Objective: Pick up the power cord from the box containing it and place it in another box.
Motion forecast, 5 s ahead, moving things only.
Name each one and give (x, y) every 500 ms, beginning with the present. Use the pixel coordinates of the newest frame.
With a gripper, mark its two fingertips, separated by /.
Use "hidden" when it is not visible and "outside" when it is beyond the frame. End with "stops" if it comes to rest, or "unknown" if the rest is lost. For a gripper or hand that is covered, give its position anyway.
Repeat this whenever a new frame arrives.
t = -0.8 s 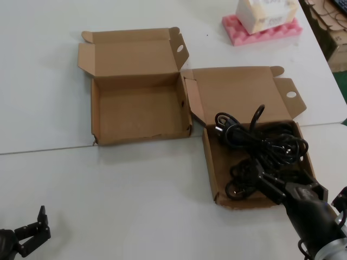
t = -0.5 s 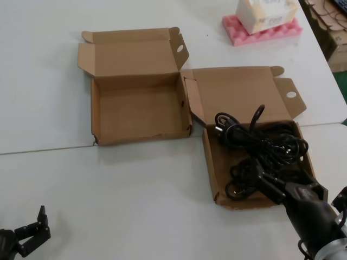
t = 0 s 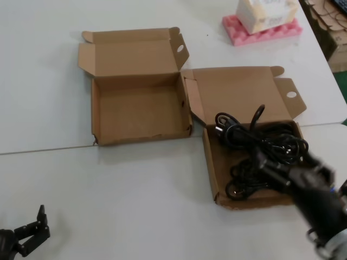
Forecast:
black bundled power cord: (261, 139) (261, 139) (261, 139) (261, 139) (261, 139) (260, 137) (261, 135) (258, 106) (199, 83) (158, 92) (150, 112)
robot's left gripper: outside/(59, 196) (3, 195)/(56, 194) (17, 190)/(46, 189) (25, 188)/(39, 188) (30, 188)/(35, 188) stops
robot's right gripper: (262, 148)/(312, 150) (269, 146)/(322, 123) (249, 166)/(290, 128) (235, 162)/(256, 116) (230, 156)/(245, 121) (229, 143)/(236, 127) (233, 136)/(238, 127) (240, 107)/(248, 97) (164, 61)/(172, 51) (121, 101)/(124, 91) (123, 97)/(127, 85)

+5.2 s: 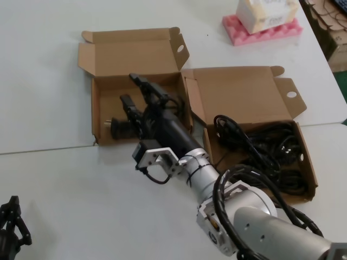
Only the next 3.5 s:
robot's left gripper: (30, 188)/(35, 188) (30, 188)/(35, 188) (29, 188)/(36, 188) (25, 188)/(40, 188) (12, 191)/(50, 191) (1, 196)/(57, 194) outside/(60, 196) outside/(60, 196)
robot's right gripper: (125, 92)/(132, 77) outside (253, 0)/outside (242, 47)/(305, 34) (238, 86)/(295, 80) (240, 119)/(293, 119) (249, 148)/(298, 154) (258, 163)/(305, 172)

